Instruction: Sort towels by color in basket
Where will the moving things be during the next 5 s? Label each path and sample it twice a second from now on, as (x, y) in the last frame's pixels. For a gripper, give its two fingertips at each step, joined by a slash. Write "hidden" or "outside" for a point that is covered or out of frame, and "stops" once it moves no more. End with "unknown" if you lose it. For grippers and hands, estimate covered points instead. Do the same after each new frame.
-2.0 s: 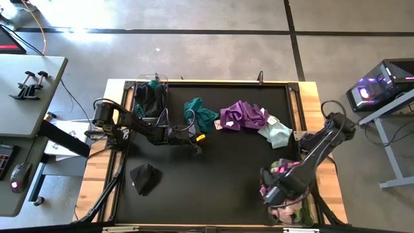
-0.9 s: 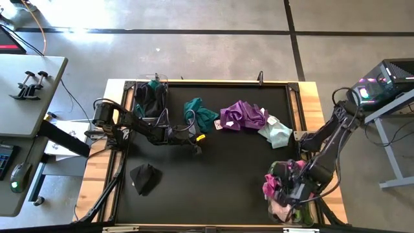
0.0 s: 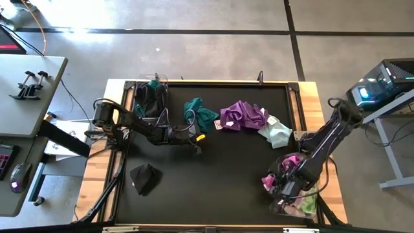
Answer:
bright pink towel: (281, 174) (281, 169) (280, 176) (273, 175) (267, 175) stops
peach towel: (289, 201) (279, 195) (287, 199) (286, 199) (280, 199) stops
light green towel: (307, 196) (302, 196) (306, 195) (306, 194) (300, 194) stops
left gripper: (201, 142)/(201, 139) (201, 142)/(201, 139) (201, 142)/(201, 139) (201, 142)/(201, 139) (207, 147)/(208, 143) (231, 156)/(234, 148) (250, 164)/(255, 153) (260, 172)/(266, 159) (260, 175)/(267, 161) (262, 175)/(266, 167) (263, 172)/(265, 168)
right gripper: (276, 179)/(275, 172) (281, 172)/(279, 164) (274, 170)/(273, 162) (271, 166)/(273, 158) (273, 163)/(276, 154) (281, 161)/(282, 155) (286, 163)/(287, 158) (289, 166)/(289, 161) stops

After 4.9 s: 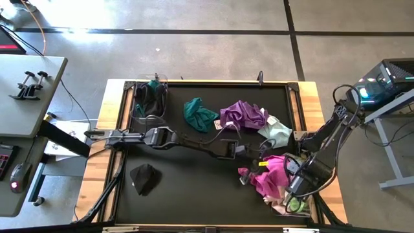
bright pink towel: (268, 176) (268, 178) (267, 179) (261, 178) (262, 177) (262, 178) (262, 178) (258, 177) stops
clear plastic basket: (291, 184) (291, 184) (290, 184) (281, 180) (281, 180) (282, 181) (282, 181) (280, 177) stops
peach towel: (278, 199) (279, 199) (279, 199) (272, 195) (272, 195) (271, 195) stops
light green towel: (298, 195) (298, 195) (298, 195) (289, 190) (289, 190) (289, 191) (289, 190) (288, 183) stops
cream towel: (286, 190) (287, 190) (287, 190) (281, 181) (281, 182) (280, 183) (280, 184) (278, 182) stops
left gripper: (264, 172)/(266, 168) (260, 172)/(262, 169) (265, 173)/(267, 170) (265, 172)/(267, 168) (266, 170)/(268, 166) (263, 171)/(267, 165) (257, 174)/(263, 162) (235, 166)/(241, 152) (221, 158)/(223, 144) stops
right gripper: (289, 166)/(289, 161) (289, 166)/(289, 161) (289, 166)/(290, 161) (287, 165)/(289, 158) (283, 164)/(286, 153) (271, 165)/(276, 151) (258, 162)/(265, 149) (257, 165)/(264, 152) (258, 166)/(264, 155) (259, 165)/(262, 158) (259, 163)/(261, 160)

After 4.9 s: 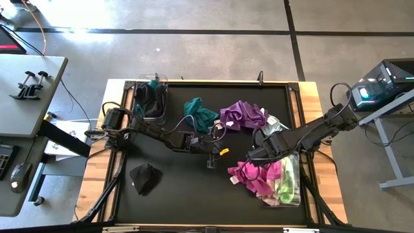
bright pink towel: (257, 176) (257, 177) (245, 170) (232, 161) (226, 162) (227, 152) (229, 146) stops
clear plastic basket: (281, 177) (283, 179) (270, 179) (269, 175) (263, 179) (259, 172) stops
peach towel: (269, 192) (272, 194) (257, 190) (254, 183) (246, 185) (241, 170) (242, 164) (242, 165) (242, 170) (248, 173) (250, 172)
light green towel: (287, 183) (288, 183) (279, 190) (280, 186) (273, 190) (261, 182) (258, 180) (258, 180) (258, 180) (259, 178) (260, 176)
cream towel: (277, 181) (279, 182) (268, 181) (268, 174) (262, 175) (258, 170) (259, 170) (260, 172) (260, 173) (262, 172) (264, 169)
left gripper: (221, 157)/(223, 143) (221, 157)/(223, 143) (221, 157)/(223, 143) (221, 159)/(224, 145) (220, 158)/(222, 151) (218, 158)/(220, 155) (216, 152)/(217, 149) (213, 147)/(215, 144) stops
right gripper: (259, 163)/(261, 159) (260, 164)/(262, 161) (261, 158)/(265, 150) (265, 156)/(269, 142) (266, 165)/(272, 145) (270, 170)/(274, 149) (266, 165)/(271, 146) (249, 159)/(258, 141) (247, 163)/(254, 150) (258, 168)/(260, 164) (258, 167)/(260, 162)

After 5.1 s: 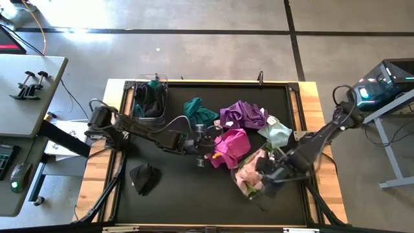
bright pink towel: (230, 148) (233, 150) (231, 146) (227, 140) (219, 144) (207, 148) (221, 141) (263, 157) (258, 160) (253, 163) (253, 164)
left gripper: (215, 149)/(216, 146) (221, 152)/(223, 149) (222, 148)/(223, 144) (221, 150)/(222, 147) (218, 156)/(220, 154) (215, 156)/(217, 154) (199, 143)/(192, 127) (192, 140)/(182, 116) (207, 148)/(201, 131) (223, 156)/(220, 146) (226, 158)/(225, 152)
right gripper: (258, 166)/(260, 161) (256, 173)/(257, 170) (249, 170)/(250, 167) (240, 163)/(243, 157) (234, 154)/(239, 143) (218, 153)/(223, 144) (239, 143)/(241, 140) (285, 155)/(285, 152) (276, 157)/(277, 154) (268, 158)/(269, 155) (264, 158)/(266, 152)

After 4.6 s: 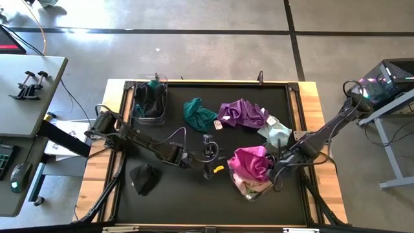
bright pink towel: (252, 164) (254, 164) (255, 164) (256, 169) (259, 170) (259, 170) (259, 171) (260, 173) (260, 170) (261, 169) (263, 169)
right gripper: (267, 159)/(268, 155) (263, 157)/(266, 151) (260, 156)/(264, 148) (258, 165)/(262, 157) (259, 166)/(262, 161) (260, 162)/(263, 156) (259, 165)/(262, 159) (259, 167)/(262, 162) (261, 162)/(264, 158) (260, 163)/(263, 158) (256, 168)/(260, 162)

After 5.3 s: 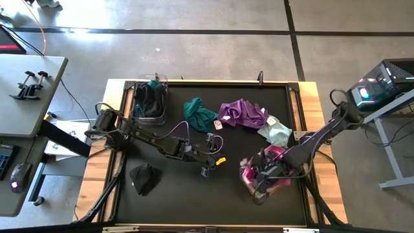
right gripper: (253, 168)/(258, 159) (268, 165)/(272, 157) (267, 159)/(271, 151) (263, 158)/(268, 149) (259, 161)/(265, 152) (261, 164)/(265, 158) (257, 160)/(261, 153) (261, 167)/(263, 162) (258, 163)/(262, 157) (252, 159)/(261, 147) (251, 157)/(260, 144)

